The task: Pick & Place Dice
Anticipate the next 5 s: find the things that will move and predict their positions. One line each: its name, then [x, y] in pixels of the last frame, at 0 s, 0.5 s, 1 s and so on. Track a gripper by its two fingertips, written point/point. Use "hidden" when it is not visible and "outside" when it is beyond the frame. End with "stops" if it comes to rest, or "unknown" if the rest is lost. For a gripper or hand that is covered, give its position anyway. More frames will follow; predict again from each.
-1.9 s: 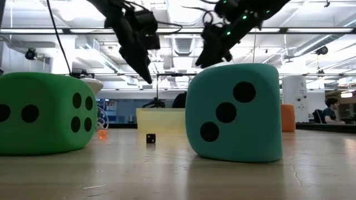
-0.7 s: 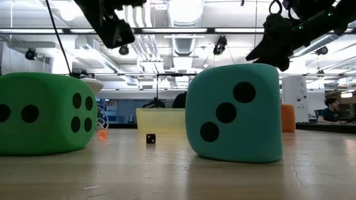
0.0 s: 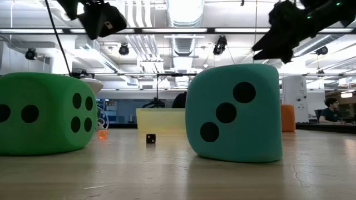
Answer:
large green foam die: [39, 114] [39, 114] [39, 114] [39, 114] [32, 114] [28, 113] [29, 113] [33, 111] [49, 99] [73, 85] [104, 91]
robot's left gripper: [94, 40]/[74, 22] [92, 49]/[75, 37] [82, 64]/[62, 49] [79, 82]/[56, 63] [73, 101]/[43, 77] [62, 114]/[31, 89] [63, 111]/[48, 100] [67, 108]/[53, 100] [70, 91]/[63, 84] [90, 53]/[90, 53] [111, 64]/[111, 64]
robot's right gripper: [254, 50]/[254, 58] [271, 48]/[271, 57] [271, 53]/[271, 62] [271, 54]/[271, 63] [271, 54]/[271, 62] [271, 54]/[271, 62] [271, 53]/[270, 62] [270, 52]/[270, 60] [269, 49]/[268, 58] stops

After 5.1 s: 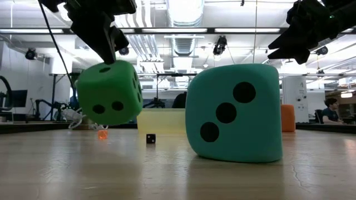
large green foam die: [110, 93] [120, 109] [122, 109] [137, 114] [130, 117] [129, 117] [129, 117] [130, 117] [130, 117] [131, 117] [133, 117]
robot's left gripper: [113, 66]/[113, 66] [120, 83]/[120, 83] [123, 82]/[123, 82] [119, 103]/[119, 103] [124, 89]/[124, 89] [133, 73]/[128, 74] [138, 84]/[128, 89] [141, 84]/[132, 93] [142, 83]/[135, 92] [135, 99]/[128, 110] [133, 107]/[128, 118]

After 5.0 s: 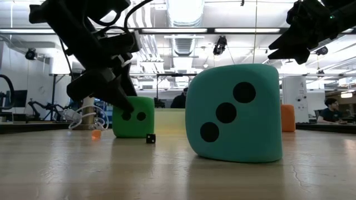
large green foam die: [133, 117] [133, 117] [133, 114] [138, 101] [153, 84] [161, 89] [159, 103] [157, 110] [156, 115] [155, 118] [155, 118]
robot's left gripper: [133, 107]/[128, 118] [131, 111]/[127, 117] [134, 100]/[130, 105] [141, 86]/[139, 88] [153, 69]/[153, 71] [160, 77]/[160, 78] [158, 90]/[158, 90] [154, 95]/[154, 95] [153, 96]/[153, 96] [156, 88]/[156, 88] [137, 77]/[135, 75]
robot's right gripper: [269, 49]/[268, 58] [269, 49]/[268, 58] [269, 49]/[268, 58] [269, 49]/[268, 58] [269, 49]/[268, 58] [268, 47]/[267, 56] [267, 43]/[266, 51] [267, 41]/[265, 50] [267, 41]/[265, 50] [267, 42]/[266, 50] [267, 47]/[266, 55]

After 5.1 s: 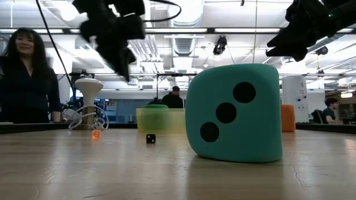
small translucent orange die: [96, 134] [96, 134] [96, 134] [96, 134] [96, 134] [96, 134] [98, 134] [100, 133] [122, 91] [151, 32] [159, 15]
robot's left gripper: [128, 82]/[125, 79] [101, 109]/[92, 107] [103, 117]/[91, 117] [103, 121]/[93, 121] [104, 124]/[94, 124] [102, 136]/[91, 138] [100, 139]/[95, 140] [97, 139]/[95, 140] [132, 93]/[131, 91] [162, 24]/[162, 20] [163, 16]/[163, 12]
robot's right gripper: [267, 48]/[266, 56] [253, 57]/[253, 65] [245, 62]/[244, 70] [245, 61]/[244, 69] [245, 60]/[244, 69] [245, 58]/[244, 67] [245, 58]/[244, 67] [245, 58]/[244, 67] [245, 57]/[243, 65] [239, 17]/[236, 18] [196, 12]/[199, 8]

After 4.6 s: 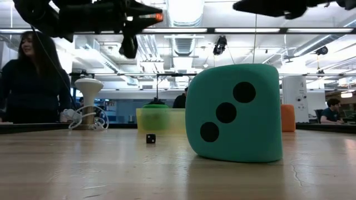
small translucent orange die: [159, 17] [159, 14] [159, 11] [159, 7] [158, 4] [158, 3] hidden hidden hidden hidden hidden
robot's left gripper: [163, 18]/[162, 14] [163, 15]/[163, 11] [163, 12]/[162, 7] [162, 8]/[161, 4] [162, 5]/[161, 1] [162, 6]/[161, 1] [162, 6]/[161, 1] [164, 14]/outside [164, 14]/outside [164, 24]/[161, 5] [162, 28]/[157, 8]
robot's right gripper: [233, 10]/[231, 9] [186, 16]/[190, 10] [159, 11]/[164, 4] [157, 15]/[163, 8] [157, 14]/[162, 9] [155, 9]/[159, 6] [156, 8]/[157, 7] [157, 11]/[158, 10] [157, 11]/[158, 10] [161, 13]/[162, 12] [172, 31]/[172, 30]

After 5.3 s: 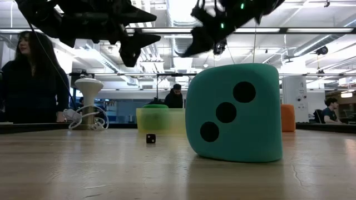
robot's left gripper: [160, 38]/[156, 20] [160, 39]/[156, 21] [160, 40]/[155, 22] [160, 40]/[155, 22] [160, 41]/[155, 23] [157, 38]/[152, 20] [147, 51]/[145, 37] stops
robot's right gripper: [184, 59]/[184, 59] [197, 96]/[198, 96] [203, 105]/[203, 105] [203, 109]/[205, 109] [197, 109]/[200, 109] [211, 87]/[213, 87] [256, 91]/[259, 89] [267, 96]/[270, 93] [275, 102]/[276, 97] [273, 107]/[274, 101] [278, 121]/[277, 112]

